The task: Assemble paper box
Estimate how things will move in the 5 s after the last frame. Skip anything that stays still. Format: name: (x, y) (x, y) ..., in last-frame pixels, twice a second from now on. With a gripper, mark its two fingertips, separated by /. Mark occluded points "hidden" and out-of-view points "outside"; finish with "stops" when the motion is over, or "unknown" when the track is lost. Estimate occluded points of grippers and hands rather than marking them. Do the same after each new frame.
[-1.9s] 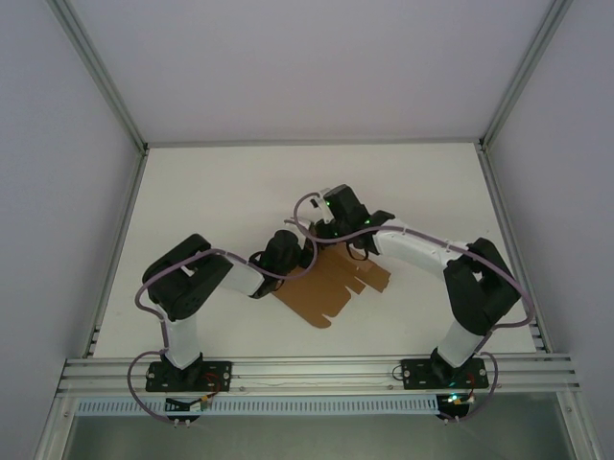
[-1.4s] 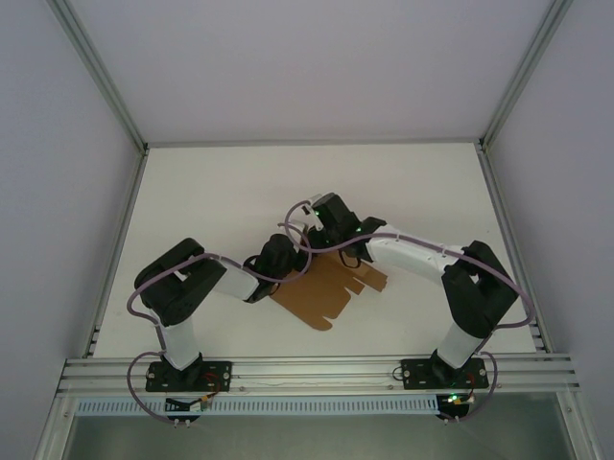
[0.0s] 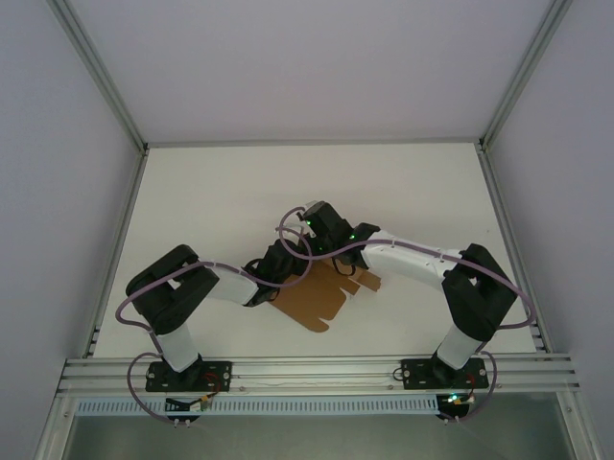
brown cardboard box: (319, 280) (317, 282) (314, 278) (312, 274) (311, 272) (310, 269) (312, 263) (321, 257) (326, 251) (323, 248) (320, 244)
robot's left gripper: (295, 240)/(304, 243) (287, 241)/(301, 246) (294, 243)/(295, 244) (290, 232)/(291, 232) (290, 234)/(291, 234) (290, 235)/(291, 235) (289, 232)/(290, 232) (294, 229)/(295, 229) (299, 222)/(300, 222) (291, 213)/(292, 213) (288, 213)/(289, 213)
robot's right gripper: (310, 239)/(310, 239) (308, 242)/(308, 242) (306, 245)/(310, 243) (344, 231)/(370, 221) (359, 241)/(384, 235) (350, 246)/(373, 239) (342, 221)/(376, 216) (347, 208)/(381, 206) (370, 224)/(406, 223) (374, 239)/(408, 241) (374, 232)/(410, 230)

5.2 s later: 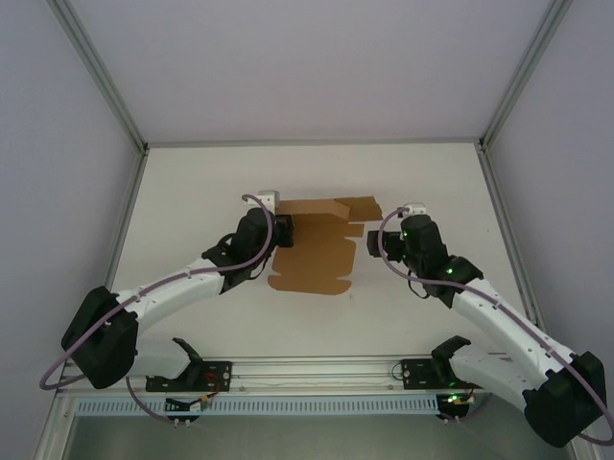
robot's left gripper: (286, 213)/(287, 213) (284, 213)/(285, 213) (282, 213)/(283, 213) (278, 214)/(279, 214) (292, 217)/(293, 217) (294, 221)/(295, 222) (293, 223)/(294, 223) (293, 222)/(294, 222) (293, 221)/(294, 221) (290, 225)/(291, 226) (289, 226)/(290, 226)
robot's right gripper: (380, 231)/(416, 231) (361, 226)/(394, 222) (343, 222)/(373, 218) (343, 216)/(375, 213) (373, 220)/(404, 209) (370, 225)/(390, 212) (370, 225)/(381, 217) (376, 218)/(377, 218) (370, 214)/(371, 214) (363, 207)/(363, 207) (361, 208)/(363, 207)

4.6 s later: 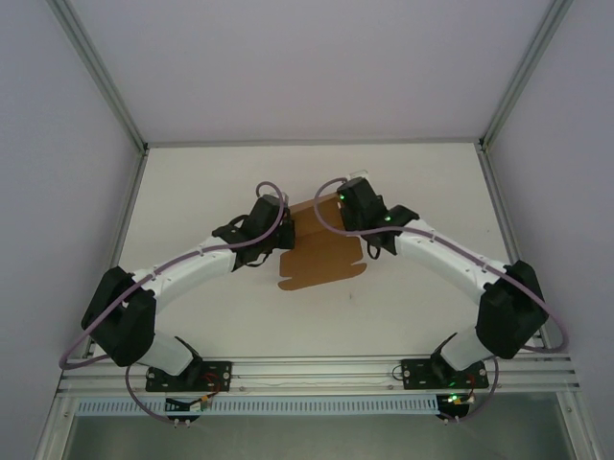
brown cardboard box: (319, 241) (319, 242) (320, 244) (318, 248) (315, 251) (310, 252) (312, 251) (313, 248) (314, 245) (317, 244) (321, 241)
robot's right gripper: (361, 205)/(362, 205) (359, 212)/(368, 209) (387, 208)/(414, 203) (389, 210)/(415, 209) (363, 223)/(379, 219) (347, 231)/(360, 226) (347, 239)/(360, 231) (341, 239)/(358, 227) (337, 216)/(346, 211) (344, 215)/(359, 208) (358, 216)/(359, 216)

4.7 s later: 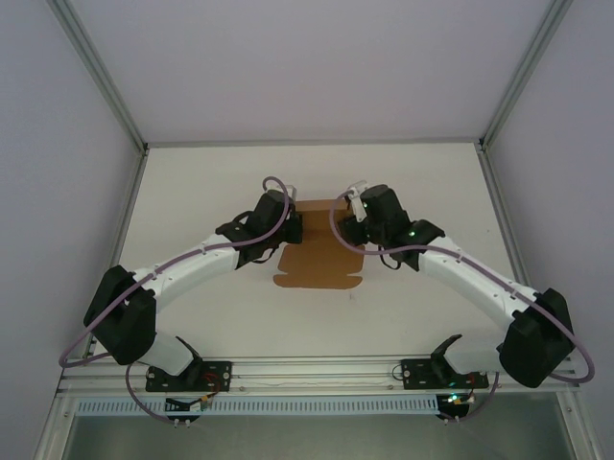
brown cardboard box: (319, 244) (323, 240) (331, 234) (331, 237) (328, 237) (328, 236) (331, 235) (333, 235) (332, 234) (334, 236) (338, 238)
robot's left gripper: (295, 217)/(296, 217) (294, 218)/(295, 218) (297, 217)/(298, 217) (294, 219)/(295, 219) (299, 212)/(300, 212) (299, 213)/(300, 213) (302, 211)/(303, 211) (301, 210)/(315, 211) (270, 209)/(297, 210) (275, 217)/(288, 219) (291, 220)/(300, 224)
robot's right gripper: (348, 219)/(362, 212) (356, 211)/(357, 211) (357, 199)/(358, 199) (349, 210)/(360, 207) (339, 214)/(364, 206) (356, 212)/(377, 206) (363, 204)/(364, 204) (364, 205)/(364, 204) (366, 205)/(366, 205) (360, 206)/(360, 206) (359, 209)/(360, 209)

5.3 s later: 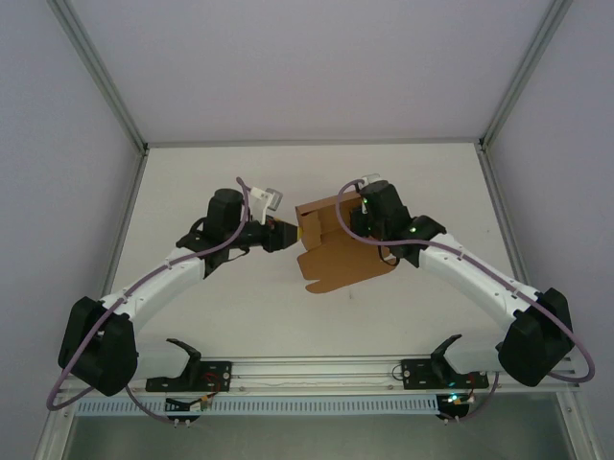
brown cardboard box: (342, 241) (340, 240) (338, 240) (332, 237) (318, 229) (318, 225) (327, 222) (330, 220) (327, 221) (329, 230) (337, 251)
robot's left gripper: (295, 224)/(303, 228) (289, 224)/(297, 229) (292, 228)/(299, 234) (294, 219)/(301, 224) (290, 208)/(292, 209) (290, 201)/(290, 201) (291, 202)/(291, 202) (292, 201)/(293, 201) (285, 202)/(308, 204) (263, 199)/(301, 201) (219, 214)/(256, 208)
robot's right gripper: (361, 209)/(362, 209) (360, 209)/(361, 209) (359, 210)/(360, 209) (357, 210)/(358, 209) (352, 212)/(353, 212) (349, 210)/(349, 210) (359, 195)/(360, 195) (359, 195)/(360, 195) (353, 195)/(355, 195) (356, 199)/(357, 199) (350, 215)/(351, 214)

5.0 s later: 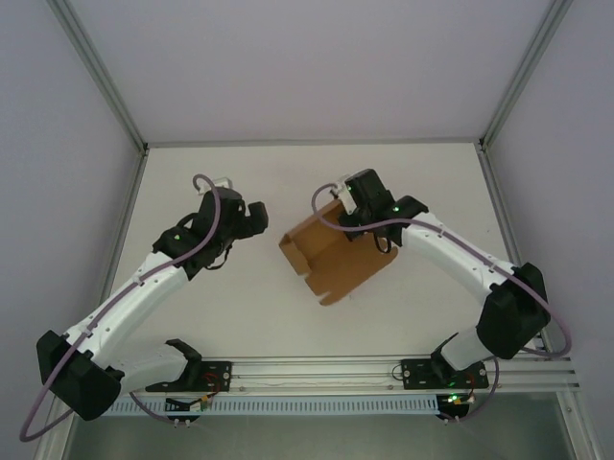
brown cardboard box: (337, 251) (341, 269) (333, 265) (332, 265) (334, 262) (336, 245) (328, 234) stops
robot's left gripper: (219, 214)/(256, 208) (210, 225)/(245, 216) (201, 232)/(237, 221) (255, 227)/(285, 231) (308, 243)/(320, 253) (308, 244)/(308, 244) (296, 244)/(296, 244) stops
robot's right gripper: (350, 214)/(351, 213) (327, 241)/(327, 240) (316, 254)/(307, 224) (337, 220)/(372, 195) (374, 228)/(412, 224) (378, 232)/(416, 230) (394, 255)/(413, 263) (379, 260)/(389, 265) (356, 245)/(364, 249) (345, 243)/(350, 246) (347, 248)/(350, 249)

